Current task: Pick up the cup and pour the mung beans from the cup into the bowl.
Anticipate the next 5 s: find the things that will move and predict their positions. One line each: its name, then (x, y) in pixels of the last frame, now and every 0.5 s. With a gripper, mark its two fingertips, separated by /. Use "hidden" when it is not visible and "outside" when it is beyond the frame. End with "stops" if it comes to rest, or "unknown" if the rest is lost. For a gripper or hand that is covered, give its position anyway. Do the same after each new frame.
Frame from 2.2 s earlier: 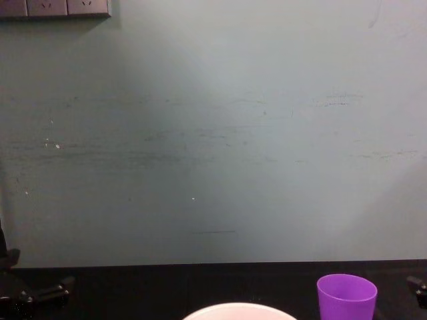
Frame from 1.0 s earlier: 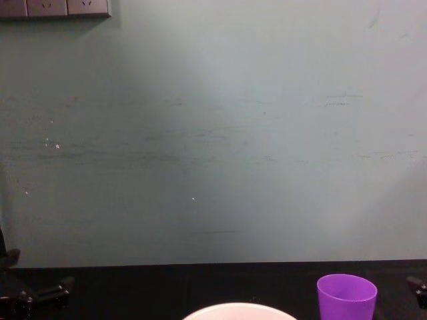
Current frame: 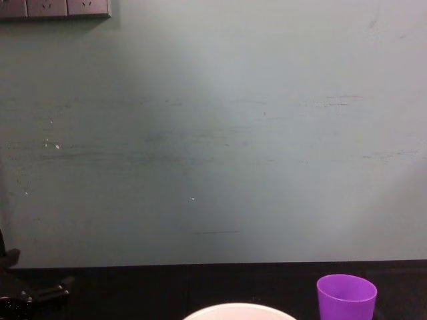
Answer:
purple plastic cup: (346, 306) (346, 306) (343, 305) (342, 304) (344, 305) (344, 305) (344, 305) (347, 297) (350, 289) (355, 259) (362, 198)
right gripper: outside (401, 307)/(426, 282) (348, 310)/(387, 284) (316, 309)/(362, 284) (314, 305)/(360, 281) (312, 304)/(358, 281) (311, 303)/(356, 282) (316, 291)/(362, 273) (322, 278)/(367, 263) (327, 244)/(373, 232) (332, 179)/(378, 170)

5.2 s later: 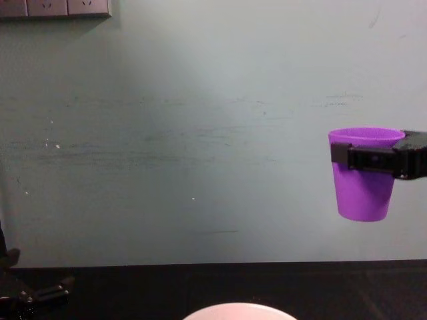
purple plastic cup: (365, 173) (368, 156) stops
right gripper: (334, 153)/(380, 145) (338, 132)/(386, 129) stops

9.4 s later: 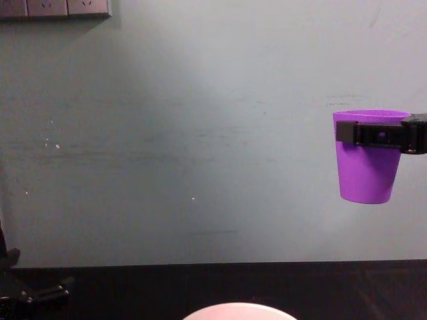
purple plastic cup: (368, 155) (357, 194) (345, 232) (333, 255) (322, 259) (312, 263) (306, 264) (301, 265) (296, 265) (290, 258) (290, 247)
mung beans: hidden hidden hidden hidden hidden hidden hidden (287, 288) (276, 301) hidden hidden
right gripper: (338, 131)/(386, 129) (325, 176)/(373, 161) (310, 227)/(351, 195) (300, 271)/(320, 219) (296, 286)/(300, 227) (289, 295)/(283, 236) (285, 301)/(270, 243) (284, 305)/(262, 248) (284, 307)/(256, 251) (286, 300)/(248, 249) (288, 289)/(246, 241)

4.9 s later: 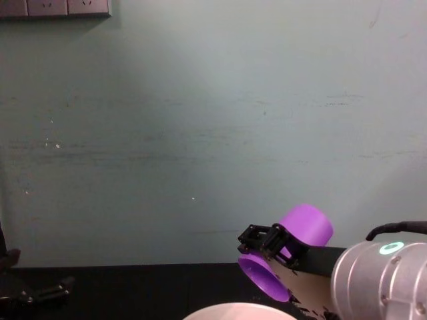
purple plastic cup: (286, 252) (306, 226) (319, 213) (333, 205) (358, 216) (376, 235) (380, 253) (379, 263) (378, 272) (372, 289) (365, 299)
right gripper: (287, 295)/(241, 248) (292, 266)/(266, 211) (294, 244)/(293, 184) (300, 226)/(325, 166) (323, 223)/(361, 179) (342, 231)/(387, 199) (347, 243)/(394, 218) (348, 251)/(395, 230) (349, 259)/(395, 240) (344, 277)/(388, 260) (337, 290)/(381, 273)

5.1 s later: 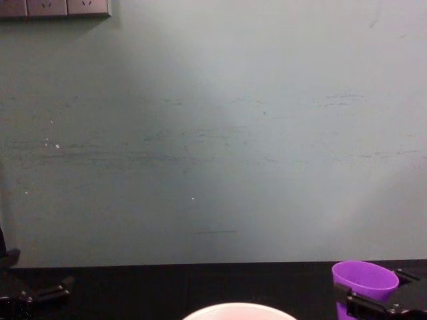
purple plastic cup: (364, 300) (358, 304) (355, 308) (354, 309) stops
right gripper: (336, 292)/(380, 275) (331, 299)/(375, 281) (328, 304)/(371, 286) (326, 306)/(370, 286) (325, 306)/(369, 283) (323, 307)/(368, 281) (324, 274)/(370, 252) (367, 246)/(416, 228) outside outside outside

